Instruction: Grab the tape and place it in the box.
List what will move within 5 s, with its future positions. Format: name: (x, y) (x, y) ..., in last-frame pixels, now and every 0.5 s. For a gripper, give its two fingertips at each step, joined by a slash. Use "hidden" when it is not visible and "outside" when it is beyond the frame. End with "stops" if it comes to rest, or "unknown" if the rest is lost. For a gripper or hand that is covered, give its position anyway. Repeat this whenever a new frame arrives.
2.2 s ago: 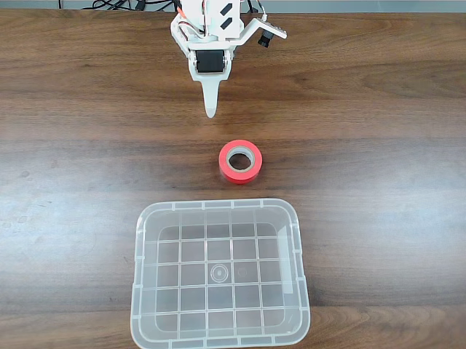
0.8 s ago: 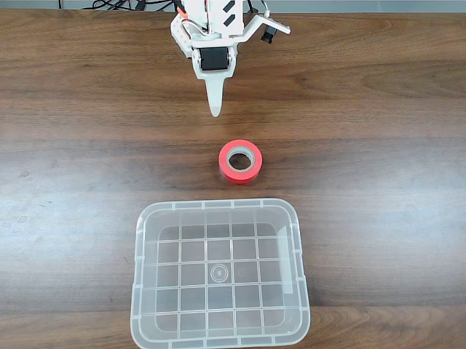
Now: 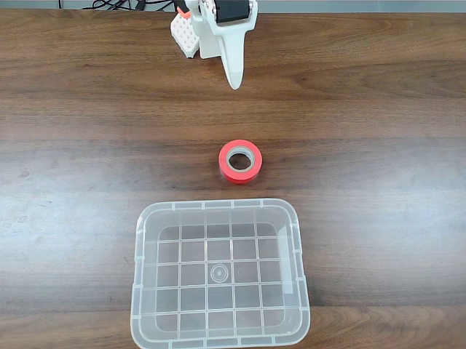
red tape roll: (240, 161) (240, 161) (240, 161) (240, 161) (239, 157) (238, 149) (237, 140) (230, 127) (221, 111) (218, 154) (217, 212)
gripper: (236, 92)/(236, 92) (238, 111)/(238, 111) (234, 143)/(234, 143) (233, 143)/(237, 156) (230, 142)/(234, 155) (230, 146)/(231, 149) (230, 133)/(231, 136) (233, 95)/(235, 98) (218, 96)/(219, 99) (209, 202)/(210, 206) (211, 251)/(212, 258)

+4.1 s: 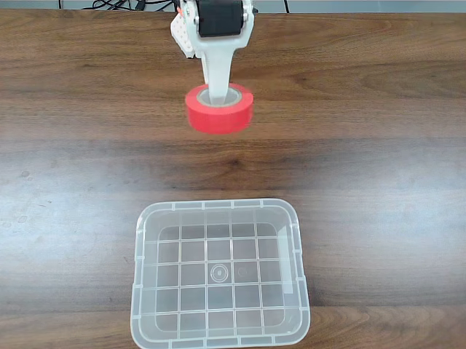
red tape roll: (219, 108) (218, 166) (217, 224) (216, 281) stops
gripper: (215, 106)/(216, 109) (210, 222)/(211, 226) (211, 253)/(213, 265) (211, 254)/(213, 269) (210, 227)/(210, 228) (208, 143)/(208, 143) (210, 76)/(210, 76) (211, 107)/(211, 107) (212, 119)/(212, 119) stops

